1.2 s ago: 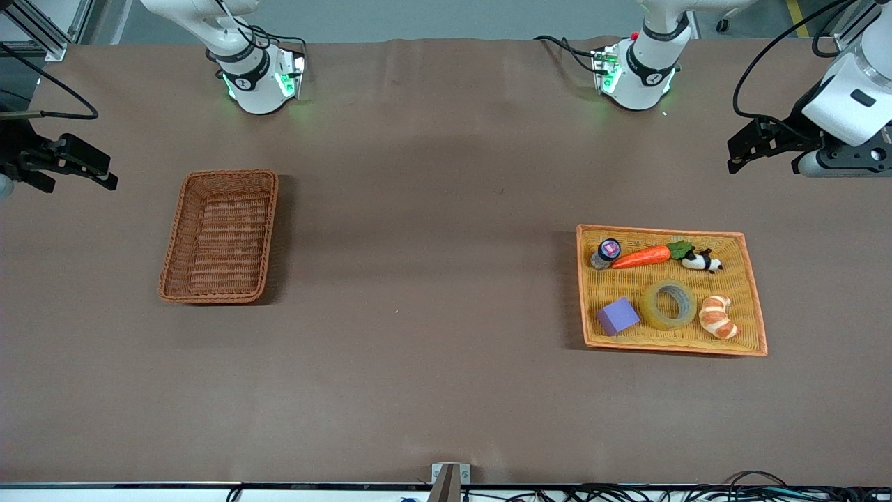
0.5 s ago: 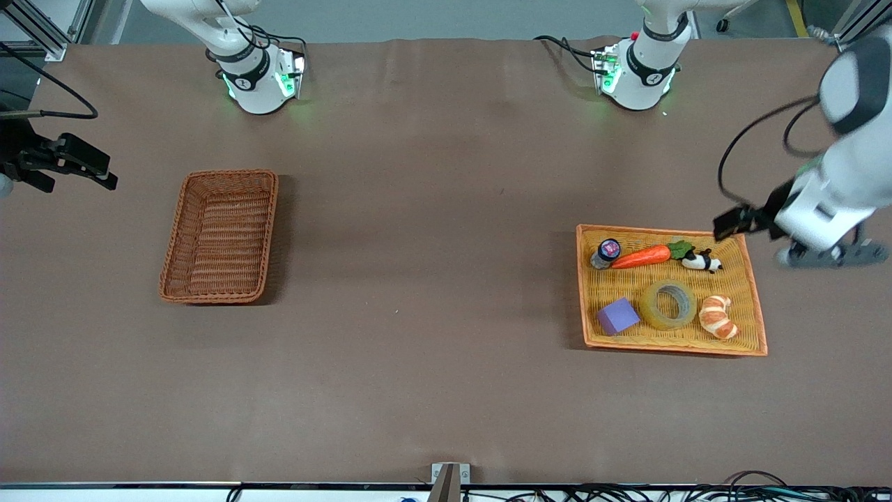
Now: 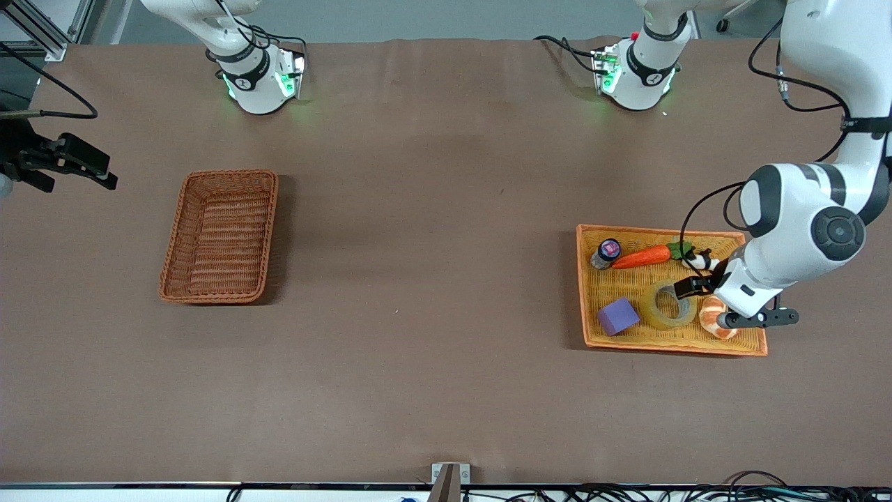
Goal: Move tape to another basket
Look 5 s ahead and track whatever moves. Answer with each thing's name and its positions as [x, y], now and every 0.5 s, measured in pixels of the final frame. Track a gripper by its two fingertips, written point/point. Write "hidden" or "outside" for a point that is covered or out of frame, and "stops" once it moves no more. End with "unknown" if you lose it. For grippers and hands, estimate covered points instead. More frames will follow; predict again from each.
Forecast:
yellow tape roll: [668, 304] [668, 304] [665, 303] [595, 288] [524, 272] [464, 261] [423, 258] [415, 258] stops
robot's left gripper: [680, 294]/[720, 292] [675, 301]/[707, 298] [674, 306]/[690, 304] [697, 313]/[706, 313] [590, 281]/[601, 281] [455, 258]/[464, 256] [427, 252]/[436, 250] [464, 287]/[504, 277] [631, 281]/[683, 264] [733, 224]/[793, 217] [738, 200]/[795, 196]
robot's right gripper: [54, 186]/[113, 184] [54, 186]/[113, 184] [53, 186]/[111, 184] [52, 186]/[111, 184] [52, 186]/[110, 184] [51, 186]/[109, 184] [52, 186]/[111, 184] [85, 192]/[144, 185] [224, 221]/[277, 208] [367, 231]/[411, 221] [385, 246]/[422, 238]

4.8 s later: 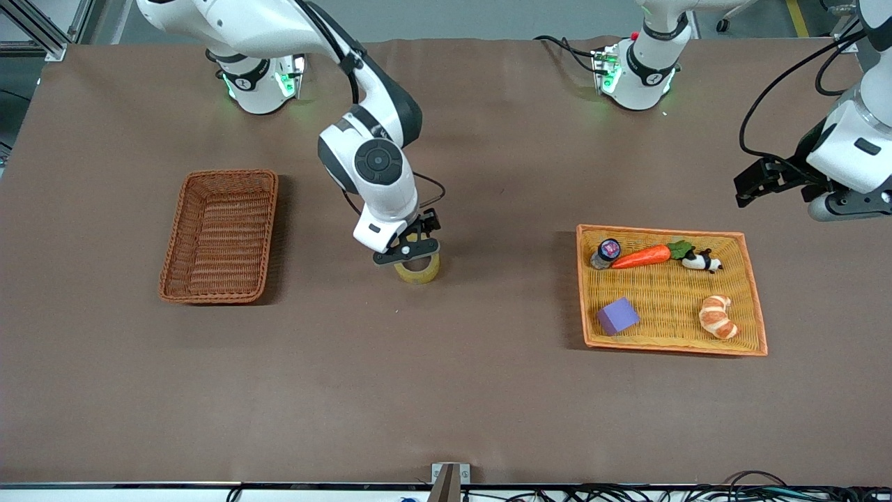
yellow tape roll: [415, 258] [415, 258] [415, 258] [413, 257] [402, 254] [270, 237] [195, 220] [211, 226] [226, 231] stops
robot's right gripper: [387, 244]/[426, 234] [378, 251]/[415, 243] [381, 256]/[416, 251] [392, 260]/[411, 257] [387, 257]/[395, 257] [248, 240]/[259, 240] [152, 217]/[162, 216] [189, 229]/[198, 228] [204, 238]/[213, 237] [171, 233]/[204, 231] [72, 214]/[123, 212]

